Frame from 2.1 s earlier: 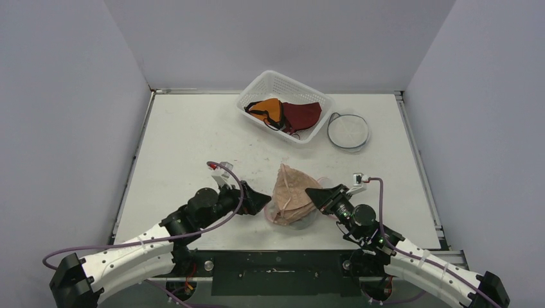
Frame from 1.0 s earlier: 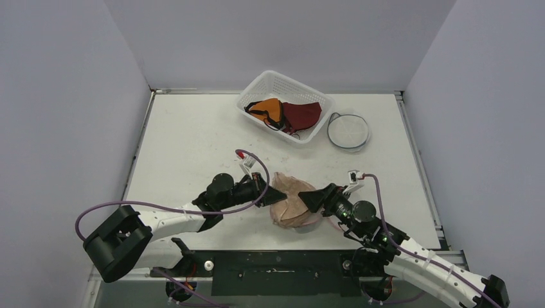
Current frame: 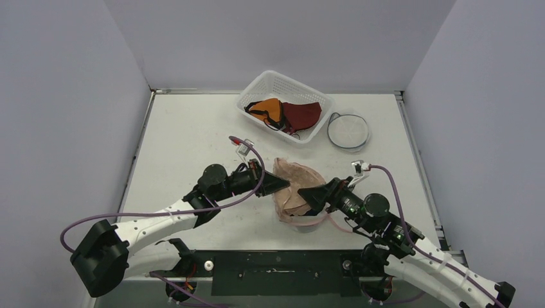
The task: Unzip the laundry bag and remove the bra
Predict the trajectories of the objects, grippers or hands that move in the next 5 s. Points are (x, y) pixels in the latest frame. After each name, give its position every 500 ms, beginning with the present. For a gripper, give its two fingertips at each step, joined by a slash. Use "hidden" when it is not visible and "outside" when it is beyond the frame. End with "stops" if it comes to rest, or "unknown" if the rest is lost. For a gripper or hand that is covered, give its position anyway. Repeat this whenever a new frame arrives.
beige bra: (297, 189) (298, 186) (300, 171) (282, 127) (288, 94) (288, 107) (290, 112) (296, 115) (302, 117) stops
robot's left gripper: (289, 181)/(289, 182) (288, 181)/(292, 183) (268, 173)/(278, 179) (224, 176)/(239, 174) (215, 181)/(233, 177) (217, 185)/(235, 180) (217, 187)/(236, 181) (217, 187)/(236, 181) (235, 195)/(253, 191) (261, 204)/(277, 206) (270, 211)/(277, 212)
robot's right gripper: (298, 190)/(312, 188) (296, 185)/(297, 184) (302, 162)/(305, 160) (285, 118)/(288, 118) (290, 88)/(292, 89) (290, 107)/(293, 108) (294, 116)/(297, 117) (291, 114)/(307, 121) (304, 85)/(328, 95) (290, 176)/(304, 174) (288, 203)/(306, 200)

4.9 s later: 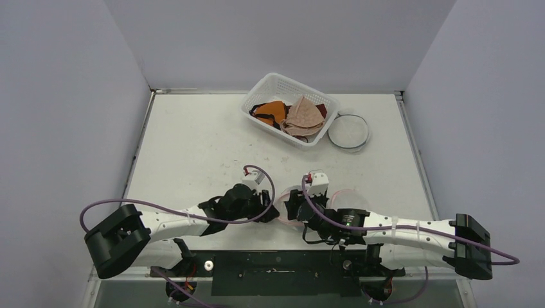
navy blue bra: (307, 207) hidden hidden hidden (300, 211) (298, 213) stops
pink-rimmed mesh laundry bag: (322, 210) (320, 211) (318, 212) (319, 215) (319, 216) (314, 220) (311, 221) (311, 219) (315, 218) stops
robot's left gripper: (269, 211)/(278, 213) (272, 210)/(273, 211) (271, 211)/(272, 211) (268, 207)/(281, 210) (277, 207)/(278, 208) (267, 202)/(268, 202) (269, 199)/(270, 200) (268, 206)/(269, 206) (278, 211)/(279, 212) stops
robot's right gripper: (288, 203)/(305, 200) (284, 207)/(304, 202) (295, 205)/(299, 204) (296, 204)/(299, 204) (299, 208)/(302, 207) (300, 213)/(303, 212) (294, 216)/(297, 214) (300, 212)/(303, 210) (286, 213)/(307, 207) (278, 212)/(301, 206) (286, 209)/(297, 207)

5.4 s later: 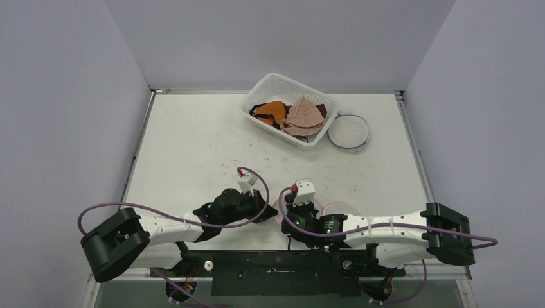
navy blue bra: (295, 209) (296, 211) (291, 214) (295, 188) (305, 136) (301, 95) (304, 91) (304, 97) (304, 98) (306, 90) (309, 81)
pink-rimmed mesh laundry bag: (318, 218) (313, 218) (311, 219) (311, 220) (308, 220) (303, 220) stops
robot's left gripper: (277, 211)/(277, 211) (274, 208)/(275, 208) (274, 203)/(275, 203) (270, 200)/(271, 201) (266, 203)/(267, 203) (259, 205)/(260, 205) (255, 205)/(256, 205) stops
robot's right gripper: (290, 207)/(293, 206) (290, 207)/(293, 206) (281, 208)/(284, 206) (289, 171)/(292, 168) (299, 112)/(303, 110) (298, 68)/(302, 68) (294, 67)/(298, 67) (288, 83)/(291, 83) (286, 96)/(289, 96) (290, 75)/(294, 74) (295, 65)/(298, 65)

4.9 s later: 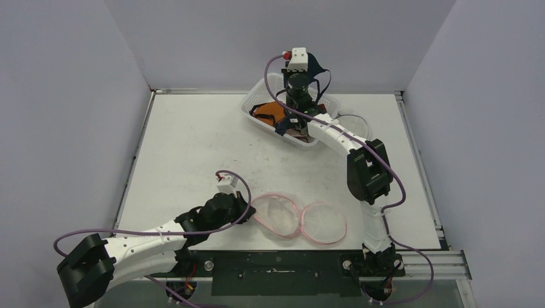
navy blue bra: (308, 83) (314, 71) (297, 87) (291, 98) (286, 106) (281, 110) stops
pink-rimmed mesh laundry bag: (300, 219) (300, 219) (300, 219) (300, 219) (300, 218) (300, 218) (295, 216) (284, 210) (280, 209) (281, 199) (281, 190)
robot's left gripper: (254, 209)/(255, 209) (254, 208)/(255, 208) (255, 207)/(256, 207) (255, 206)/(256, 206) (255, 208)/(256, 208) (256, 207)/(256, 207) (251, 198)/(252, 198) (239, 197)/(239, 197) (237, 199)/(238, 199) (238, 201)/(239, 201) (242, 196)/(243, 195)
robot's right gripper: (295, 66)/(298, 66) (298, 60)/(301, 60) (281, 83)/(284, 82) (271, 105)/(273, 104) (264, 114)/(281, 103) (270, 79)/(299, 71) (311, 169)/(336, 172) (324, 196)/(342, 210) (313, 203)/(325, 218) (317, 212)/(319, 215) (320, 180)/(322, 181)

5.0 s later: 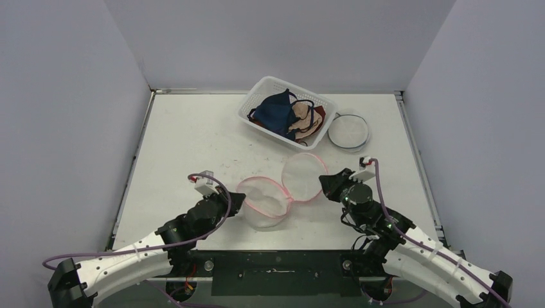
pink-rimmed mesh laundry bag: (281, 190) (290, 181) (296, 179) (300, 180) (303, 180) (308, 171) (308, 175) (306, 175) (304, 175) (301, 178) (305, 187)
robot's left gripper: (243, 194)/(244, 194) (257, 190)/(258, 190) (264, 177)/(265, 177) (272, 169)/(273, 169) (267, 195)/(268, 195) (275, 182)/(276, 182) (263, 188)/(279, 186) (282, 155)/(301, 144) (300, 151)/(324, 135) (309, 156)/(329, 144) (316, 156)/(317, 156)
robot's right gripper: (320, 177)/(322, 178) (329, 168)/(332, 169) (340, 150)/(343, 150) (337, 145)/(340, 145) (339, 169)/(342, 169) (342, 156)/(345, 156) (340, 161)/(343, 161) (336, 158)/(339, 158) (333, 158)/(337, 158) (330, 161)/(334, 161) (317, 169)/(336, 166)

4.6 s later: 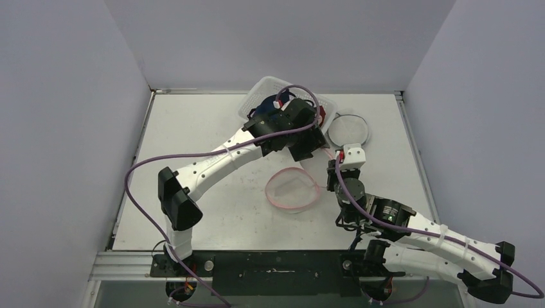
pink-rimmed mesh laundry bag: (301, 179) (306, 188) (306, 202) (303, 202) (302, 203) (301, 204) (299, 202) (298, 200) (296, 199) (292, 195) (287, 196)
robot's left gripper: (312, 155)/(326, 146) (315, 157)/(317, 156) (300, 176)/(301, 175) (296, 185)/(297, 185) (294, 193)/(295, 192) (291, 199)/(292, 199) (295, 194)/(296, 194) (295, 186)/(295, 186) (294, 192)/(295, 192) (285, 186)/(286, 186) (275, 193)/(276, 192)
robot's right gripper: (330, 161)/(333, 161) (314, 170)/(338, 166) (312, 177)/(335, 178) (320, 181)/(335, 186) (312, 195)/(324, 199) (313, 203)/(323, 207) (313, 205)/(322, 210) (315, 196)/(323, 202) (310, 198)/(319, 205) (306, 197)/(317, 206) (301, 195)/(311, 204)

